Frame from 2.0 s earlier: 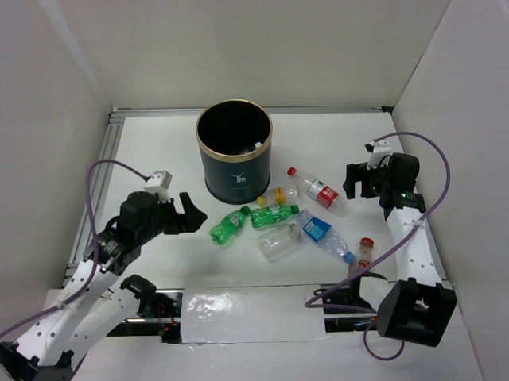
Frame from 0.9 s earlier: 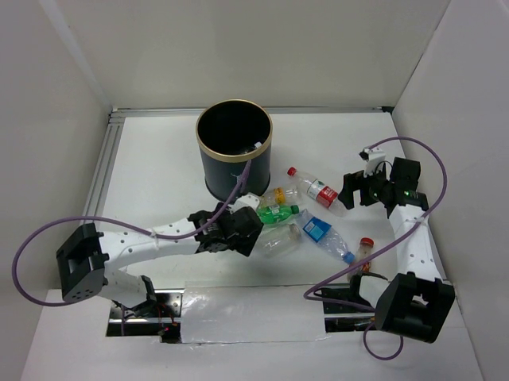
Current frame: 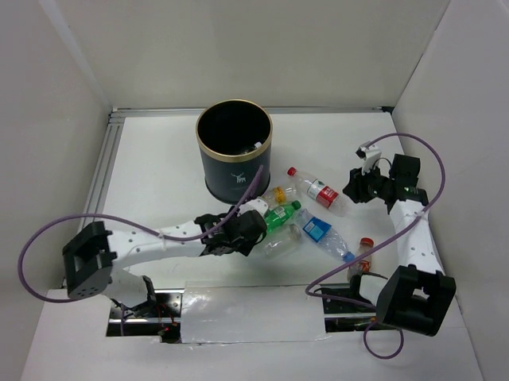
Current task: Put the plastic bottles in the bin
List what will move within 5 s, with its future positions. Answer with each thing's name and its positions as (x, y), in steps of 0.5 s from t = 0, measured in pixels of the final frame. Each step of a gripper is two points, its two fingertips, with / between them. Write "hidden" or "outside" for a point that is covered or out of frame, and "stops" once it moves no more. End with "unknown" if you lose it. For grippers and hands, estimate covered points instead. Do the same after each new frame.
green plastic bottle: hidden (240, 113) (233, 146) stops
large clear bottle with red label: (317, 190) (317, 190) (317, 190) (314, 172) (295, 108) (236, 121) (247, 139) (234, 149) (241, 147) stops
clear bottle with blue label: (324, 236) (324, 236) (324, 236) (328, 232) (342, 218) (343, 217) (343, 217) (343, 217) (343, 216) (340, 209) (272, 136)
clear plastic jar: (280, 241) (283, 245) (281, 243) (285, 241) (292, 229) stops
robot's left gripper: (232, 231)/(248, 241) (225, 135)/(247, 137) (216, 135)/(246, 137) (266, 231)/(288, 251) (280, 254)/(300, 273) (268, 263)/(291, 282) (263, 258)/(289, 274) (252, 255)/(279, 269) (253, 257)/(279, 270) (260, 257)/(286, 270) (259, 260)/(285, 274)
robot's right gripper: (343, 190)/(351, 186) (322, 192)/(339, 179) (312, 194)/(328, 181) (318, 196)/(323, 191) (300, 110)/(308, 98) (237, 133)/(240, 121) (264, 115)/(278, 99) (346, 175)/(365, 177) (338, 208)/(359, 213) (341, 204)/(344, 205) (309, 102)/(311, 99)

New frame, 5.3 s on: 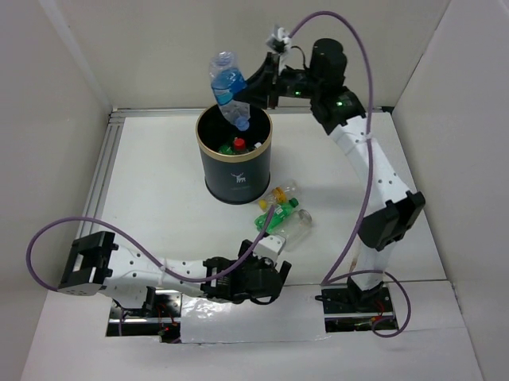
clear bottle with blue label: (229, 90) (205, 105) (198, 120) (189, 142) (191, 138) (194, 128) (194, 131) stops
small bottle with red cap: (363, 260) (363, 260) (363, 260) (363, 260) (363, 259) (364, 254) (353, 153) (289, 101) (230, 114) (214, 136) (219, 141)
robot's left gripper: (257, 263)/(282, 277) (249, 261)/(274, 276) (246, 253)/(269, 268) (267, 257)/(288, 276) (268, 258)/(288, 277) (263, 257)/(284, 276) (246, 237)/(272, 250) (168, 163)/(190, 147) (156, 163)/(167, 140) (179, 155)/(184, 133) (195, 151)/(195, 129)
robot's right gripper: (234, 95)/(235, 90) (253, 109)/(272, 95) (346, 179)/(367, 176) (358, 240)/(378, 238) (356, 253)/(376, 253) (358, 257)/(369, 258) (364, 162)/(374, 158) (284, 81)/(291, 71) (226, 110)/(238, 90) (286, 112)/(303, 98) (315, 127)/(333, 113)

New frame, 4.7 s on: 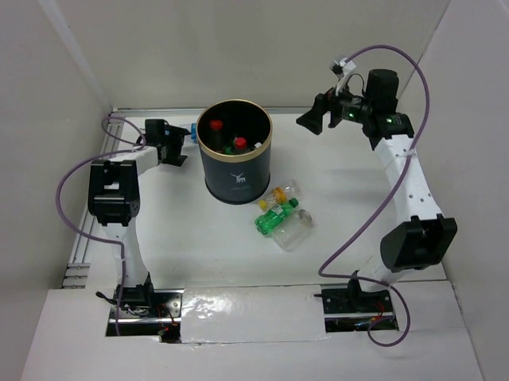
clear bottle with blue label: (194, 133) (194, 133) (193, 133) (185, 142) (150, 62) (214, 96) (240, 124) (243, 127) stops
small bottle with red cap: (216, 136) (221, 143) (222, 145) (222, 145) (222, 145) (222, 145) (221, 146) (221, 146) (221, 146) (221, 146) hidden
clear plastic jar: (292, 229) (292, 229) (292, 229) (292, 229) (292, 229) (292, 229) (292, 229) (292, 229) (292, 229) (287, 154) (224, 137)
robot's left gripper: (186, 156)/(190, 134) (196, 147)/(194, 125) (190, 139)/(189, 131) (184, 143)/(184, 137) (142, 59)/(145, 53) (219, 98)/(226, 95) (217, 99)/(246, 95) (181, 181)/(208, 180) (195, 225)/(220, 230) (230, 240)/(252, 255) (250, 228)/(273, 245)
robot's right gripper: (297, 119)/(314, 105) (318, 132)/(336, 120) (320, 134)/(337, 122) (322, 141)/(339, 129) (325, 177)/(340, 162) (327, 185)/(335, 170) (310, 205)/(313, 178) (295, 232)/(282, 207) (299, 245)/(287, 226) (285, 165)/(286, 135) (216, 147)/(222, 122)

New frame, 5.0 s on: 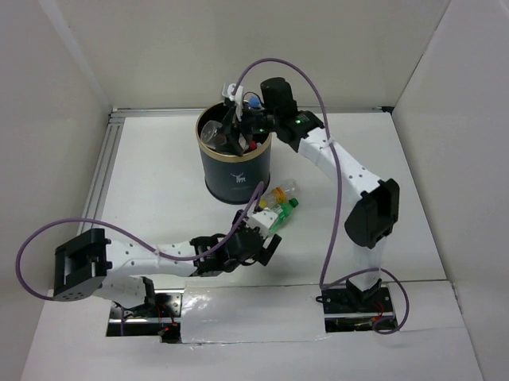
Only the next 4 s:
green plastic bottle: (275, 216) hidden hidden (249, 127) hidden (232, 137) (232, 138) stops
small bottle with yellow cap: (278, 194) (278, 194) (274, 191) (281, 197) (285, 200) (285, 200) (285, 195) (268, 131) (225, 136)
robot's left gripper: (251, 228)/(273, 245) (266, 214)/(288, 229) (267, 223)/(282, 234) (265, 187)/(286, 197) (214, 134)/(238, 134) (204, 144)/(237, 144) (192, 238)/(220, 237) (195, 249)/(222, 247) (202, 251)/(230, 251)
robot's right gripper: (216, 148)/(222, 122) (308, 114)/(326, 93) (331, 149)/(346, 133) (334, 157)/(336, 155) (314, 186)/(321, 162) (298, 204)/(292, 179) (293, 210)/(287, 196) (269, 140)/(268, 117) (223, 149)/(226, 121)

